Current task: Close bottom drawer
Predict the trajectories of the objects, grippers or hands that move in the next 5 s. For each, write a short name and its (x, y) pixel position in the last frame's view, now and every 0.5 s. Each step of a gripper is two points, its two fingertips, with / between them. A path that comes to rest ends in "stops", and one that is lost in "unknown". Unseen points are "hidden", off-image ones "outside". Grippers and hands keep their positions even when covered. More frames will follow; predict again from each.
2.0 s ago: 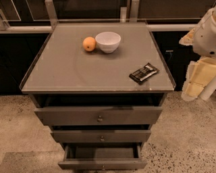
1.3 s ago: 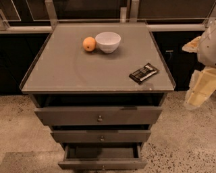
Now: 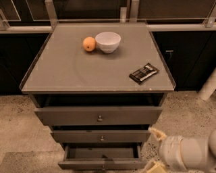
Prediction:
robot gripper: (149, 129)/(141, 172) (148, 136)/(143, 172) (154, 146)/(148, 172) (159, 155)/(153, 172) (155, 156)/(148, 172) (149, 158)/(143, 172) (143, 163)/(141, 167) (140, 161)/(140, 164) (138, 161)/(138, 163) (138, 160)/(138, 162) (137, 161)/(137, 164)

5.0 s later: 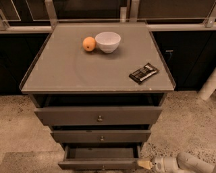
gray drawer with metal knob: (103, 157) (103, 157) (102, 155) (102, 153) (103, 151) (103, 149) (103, 146) stops
robot gripper: (137, 161)/(137, 164) (138, 164)/(138, 167) (137, 165)/(137, 167) (137, 164)/(137, 166) (137, 161)/(137, 163) (137, 157)/(137, 159) (136, 154)/(136, 156) (138, 154)/(138, 157) (140, 156)/(140, 158) (145, 159)/(145, 161) (143, 162)/(143, 164)

